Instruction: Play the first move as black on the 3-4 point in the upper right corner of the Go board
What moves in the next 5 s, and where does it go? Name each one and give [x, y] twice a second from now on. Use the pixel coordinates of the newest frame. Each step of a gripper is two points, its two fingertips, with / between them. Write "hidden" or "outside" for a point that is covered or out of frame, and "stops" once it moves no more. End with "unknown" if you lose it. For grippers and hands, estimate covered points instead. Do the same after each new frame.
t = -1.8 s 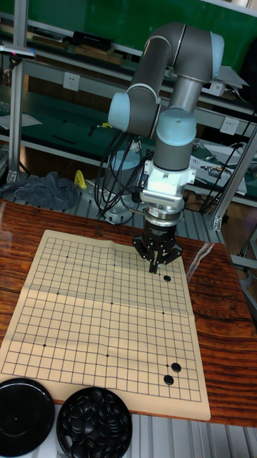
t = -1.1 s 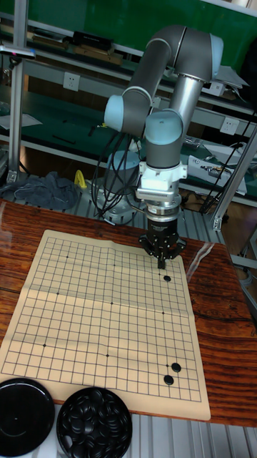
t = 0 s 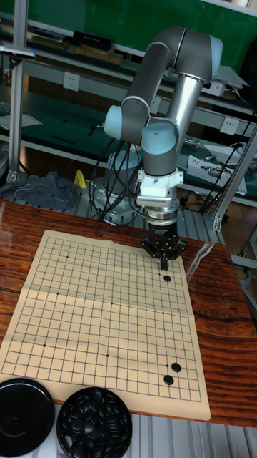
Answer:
black Go stone: [164, 266] [163, 267] [164, 268] [166, 268] [169, 267] [169, 266] [169, 264] [167, 265] [164, 267] [163, 268] [161, 268]
black two-finger gripper: [162, 269]/[167, 269] [161, 270]/[166, 271] [161, 271]/[167, 271] [164, 271]/[169, 271] [167, 270]/[172, 271] [168, 269]/[173, 268] [168, 267]/[173, 266] [165, 268]/[170, 268] [162, 270]/[167, 270] [161, 270]/[165, 270] [160, 270]/[165, 270]

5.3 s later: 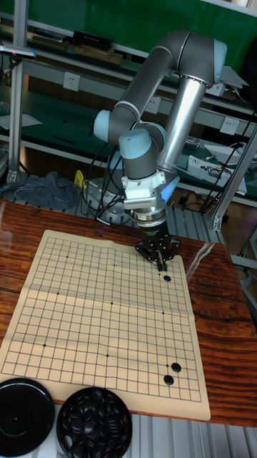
black Go stone: [161, 268] [160, 267] [159, 267] [158, 268] [159, 269] [160, 271] [167, 268] [167, 268] [165, 267] stops
black two-finger gripper: [159, 270]/[166, 270] [158, 270]/[166, 271] [158, 270]/[166, 271] [157, 271]/[165, 271] [158, 273]/[164, 273] [159, 274]/[163, 274] [166, 272]/[170, 272] [166, 271]/[169, 271] [164, 270]/[167, 270] stops

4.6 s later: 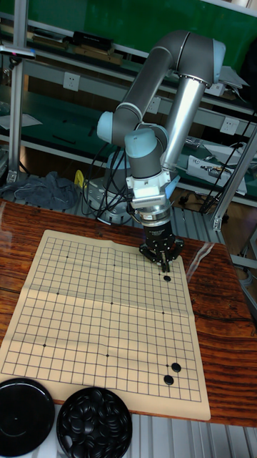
black Go stone: [165, 268] [164, 268] [163, 268] [163, 268] [162, 268] [161, 268] [159, 268] stops
black two-finger gripper: [163, 272]/[169, 271] [163, 271]/[170, 271] [163, 271]/[171, 271] [162, 272]/[172, 271] [161, 272]/[170, 271] [160, 272]/[168, 271] [158, 272]/[165, 272] [157, 271]/[167, 271] [157, 271]/[167, 271] [155, 272]/[167, 272] [154, 272]/[167, 272]

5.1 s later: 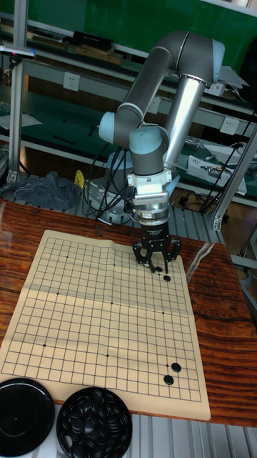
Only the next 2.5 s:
black two-finger gripper: [153, 272]/[167, 272] [150, 273]/[163, 273] [146, 273]/[158, 273] [142, 271]/[151, 271] [138, 269]/[143, 269] [136, 268]/[139, 268]

